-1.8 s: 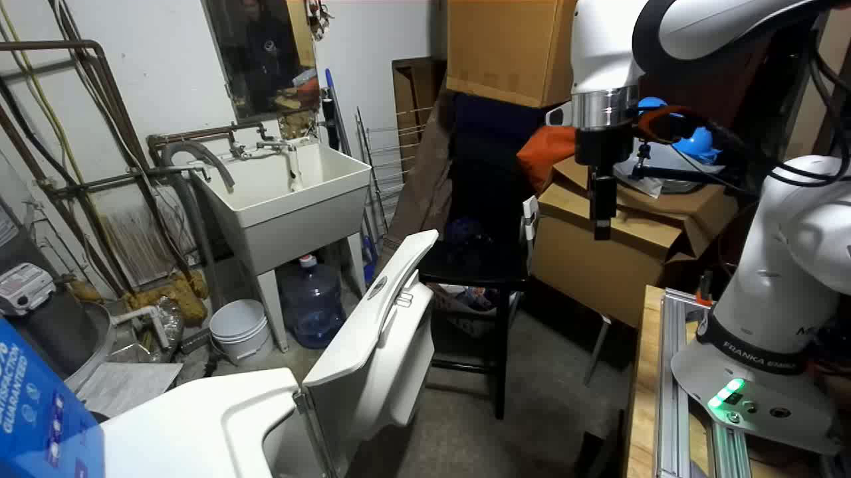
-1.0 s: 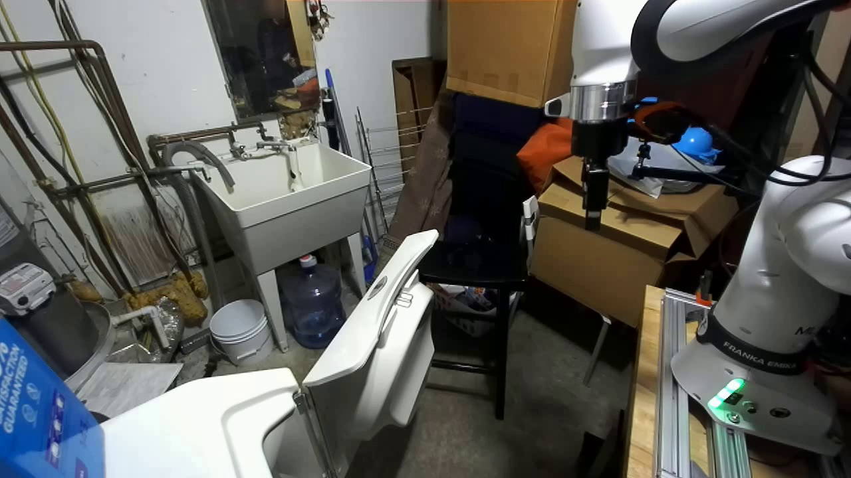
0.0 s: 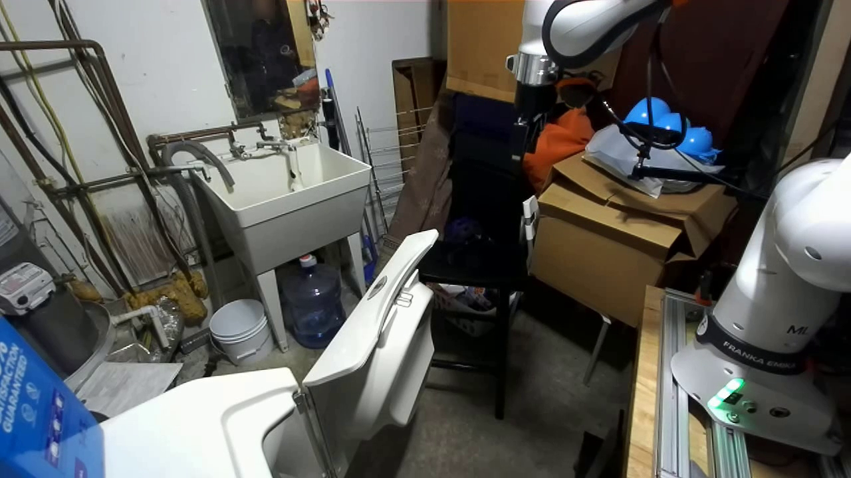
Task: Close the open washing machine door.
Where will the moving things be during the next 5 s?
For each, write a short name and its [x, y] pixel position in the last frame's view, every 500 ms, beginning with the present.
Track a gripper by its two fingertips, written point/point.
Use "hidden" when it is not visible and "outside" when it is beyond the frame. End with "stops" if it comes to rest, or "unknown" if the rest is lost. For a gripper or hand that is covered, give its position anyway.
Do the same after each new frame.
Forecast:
white washing machine door: [374, 355] [374, 355] [374, 355] [374, 355] [374, 355] [374, 355] [374, 355] [379, 358] [400, 374] [412, 388] [423, 403]
gripper: [530, 152]/[517, 168] [530, 151]/[517, 167] [499, 150]/[489, 167] [442, 182]/[432, 195] [426, 192]/[417, 205] [404, 214]/[396, 230] [387, 243]/[380, 258] [396, 265]/[390, 278] [413, 290]/[410, 300] [394, 254]/[387, 267] [401, 275]/[394, 287]

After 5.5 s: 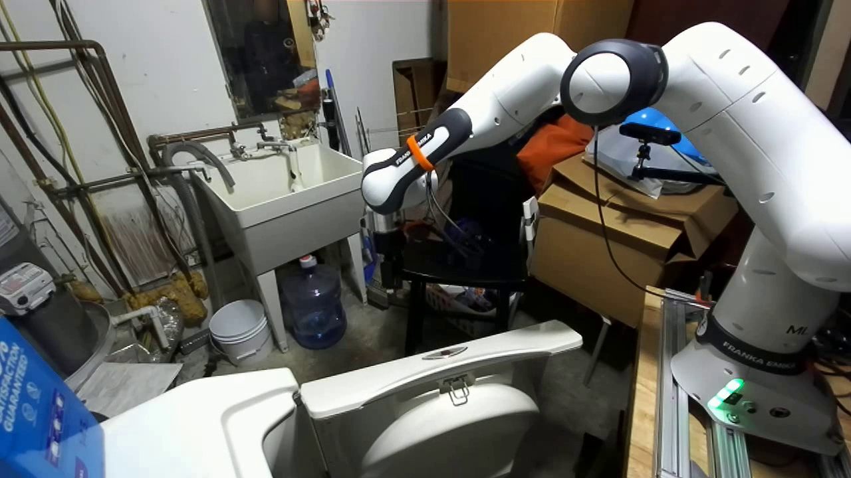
white washing machine door: [433, 417] [433, 432] [433, 447] [432, 460] stops
gripper: [400, 288]/[394, 300] [403, 354]/[403, 372] [402, 385]/[411, 402] [388, 401]/[403, 418] [376, 409]/[397, 424] [382, 372]/[396, 393] [402, 347]/[415, 372] [409, 360]/[421, 392] stops

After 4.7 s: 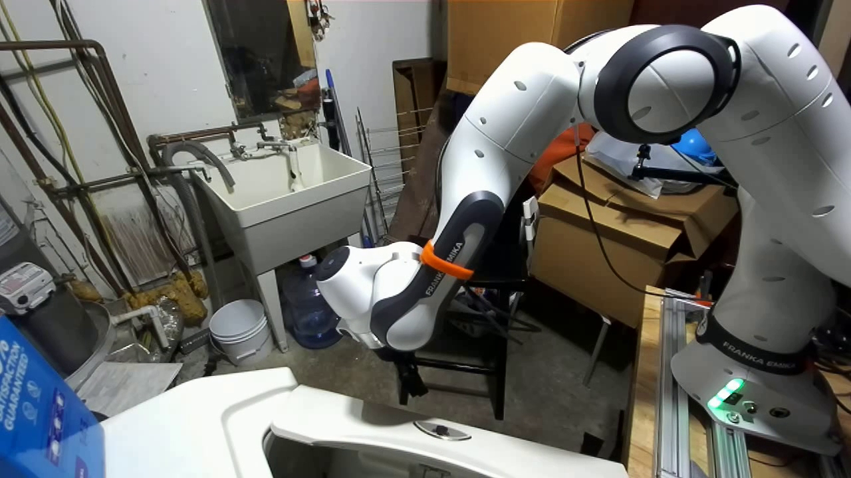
white washing machine door: [432, 459] [432, 459] [432, 459] [427, 457] [420, 452] [414, 449] [414, 449] [414, 449] [414, 449] [410, 450] [402, 453]
gripper: [411, 357]/[422, 389] [411, 357]/[422, 389] [411, 357]/[422, 389] [411, 357]/[422, 389] [411, 357]/[422, 389] [411, 357]/[422, 389] [411, 357]/[422, 389] [411, 357]/[422, 389] [411, 357]/[422, 389] [429, 369]/[440, 404] [501, 375]/[513, 416]

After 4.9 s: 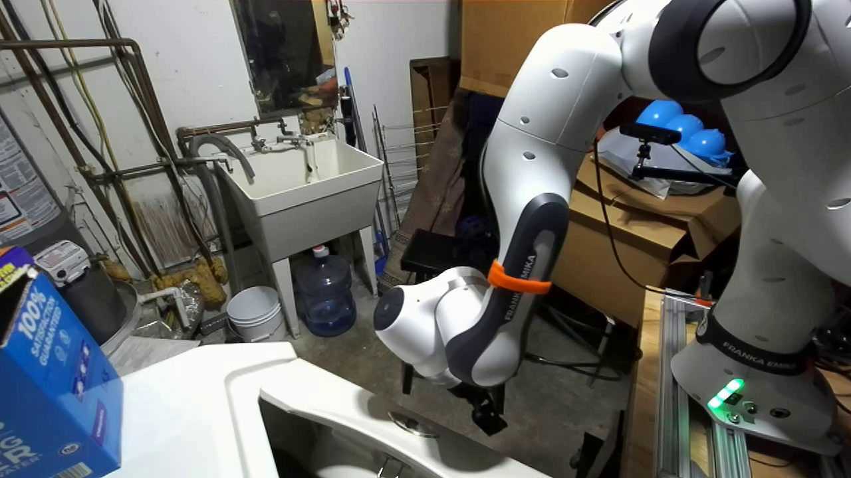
white washing machine door: [402, 453] [402, 452] [393, 451] [364, 453] [334, 455] [327, 455] [327, 455] [327, 455] [327, 455] [317, 456] [307, 457]
gripper: [487, 381]/[499, 422] [499, 371]/[507, 412] [473, 381]/[463, 423] [433, 387]/[428, 434] [390, 374]/[388, 422] [439, 406]/[442, 455] [422, 416]/[437, 466] [414, 419]/[438, 464] [399, 416]/[425, 461] [346, 435]/outside [344, 445]/outside

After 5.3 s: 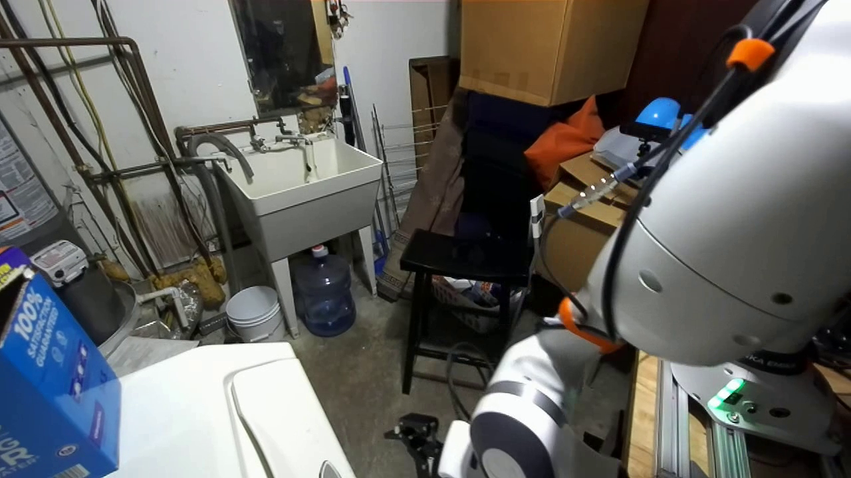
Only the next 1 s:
gripper: [388, 439]/outside [484, 412]/[485, 465] [489, 369]/[479, 416]

